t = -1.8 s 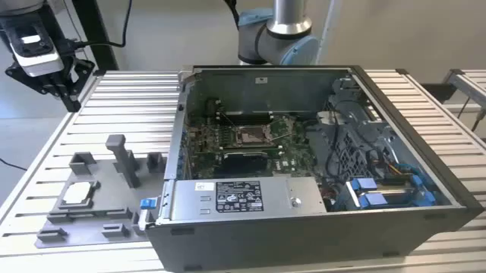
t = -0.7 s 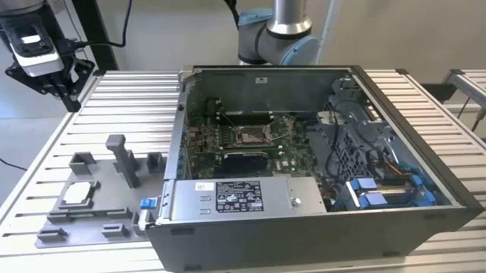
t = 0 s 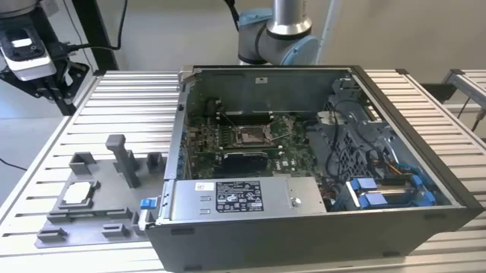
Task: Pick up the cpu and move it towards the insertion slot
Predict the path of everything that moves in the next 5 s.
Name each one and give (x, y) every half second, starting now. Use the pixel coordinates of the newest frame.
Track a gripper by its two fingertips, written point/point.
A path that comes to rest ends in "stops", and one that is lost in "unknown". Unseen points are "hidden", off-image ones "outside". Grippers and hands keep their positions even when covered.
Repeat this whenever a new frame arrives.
gripper: (68, 108)/(68, 108) (61, 116)/(61, 116) (55, 124)/(55, 124) (49, 131)/(49, 131) (47, 133)/(47, 133) (47, 134)/(47, 134) (71, 128)/(15, 129) (71, 128)/(15, 129) (71, 128)/(15, 129) (71, 128)/(15, 129) (72, 131)/(17, 132)

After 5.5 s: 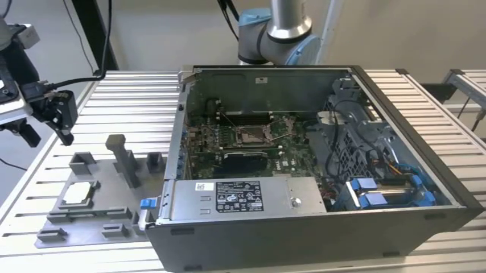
gripper: (74, 135)/(19, 136) (74, 136)/(20, 136) (75, 137)/(21, 138) (77, 140)/(24, 141) (79, 144)/(26, 145) (80, 147)/(29, 148) (82, 150)/(31, 151) (83, 154)/(33, 155) (84, 157)/(34, 158) (85, 160)/(37, 161) (86, 164)/(38, 165)

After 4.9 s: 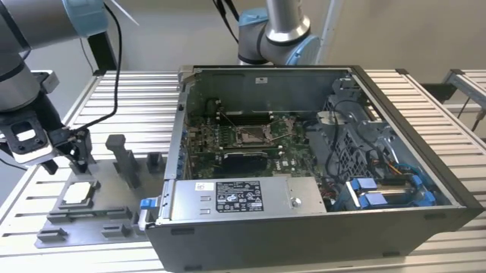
gripper: (86, 163)/(38, 164) (86, 167)/(38, 168) (87, 171)/(39, 173) (87, 174)/(40, 176) (88, 178)/(41, 180) (88, 182)/(41, 184) (89, 183)/(43, 185) (90, 184)/(43, 187) stops

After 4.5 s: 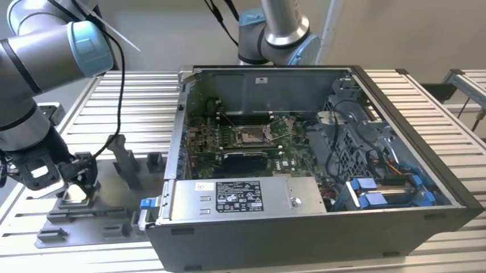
silver square CPU: (77, 193) (77, 193) (77, 193) (77, 193) (77, 193) (77, 193) (77, 192) (76, 191) (75, 190) (73, 188) (68, 183)
gripper: (91, 186)/(45, 188) (91, 185)/(46, 188) (92, 185)/(46, 188) (92, 186)/(47, 188) (92, 186)/(47, 188) (92, 186)/(47, 188) (77, 189)/(66, 190) (72, 190)/(72, 190) (72, 190)/(72, 190) (70, 186)/(70, 186) (66, 181)/(66, 181)

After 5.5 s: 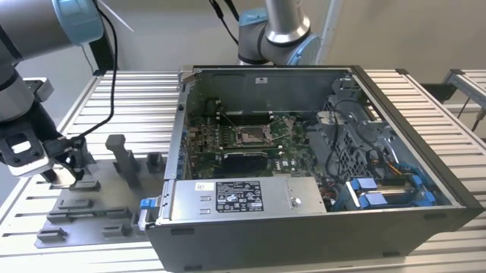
silver square CPU: (64, 177) (57, 169) (51, 161) (44, 153) (38, 145) (32, 137) (31, 132) (37, 131) (43, 131) (49, 130) (61, 129)
gripper: (61, 174)/(61, 174) (56, 166)/(56, 166) (51, 159)/(51, 159) (45, 151)/(45, 151) (39, 142)/(39, 142) (33, 133)/(33, 133) (30, 128)/(30, 128) (30, 128)/(30, 128) (36, 128)/(36, 128) (51, 128)/(51, 128) (65, 128)/(65, 128)

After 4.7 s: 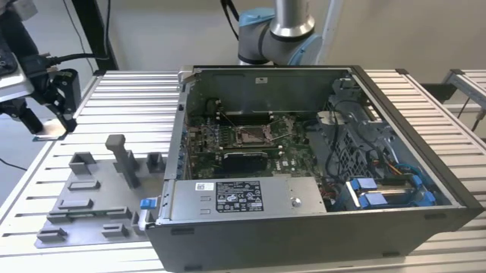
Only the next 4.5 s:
silver square CPU: (52, 130) (68, 129) (84, 128) (97, 128) (109, 127) (121, 127) (130, 126) (139, 126) (151, 126) (158, 126)
gripper: (57, 128)/(57, 128) (71, 127)/(71, 127) (86, 127)/(86, 127) (100, 127)/(100, 127) (113, 127)/(113, 127) (123, 127)/(123, 127) (131, 127)/(131, 127) (139, 127)/(139, 127) (150, 127)/(150, 127) (163, 128)/(163, 128)

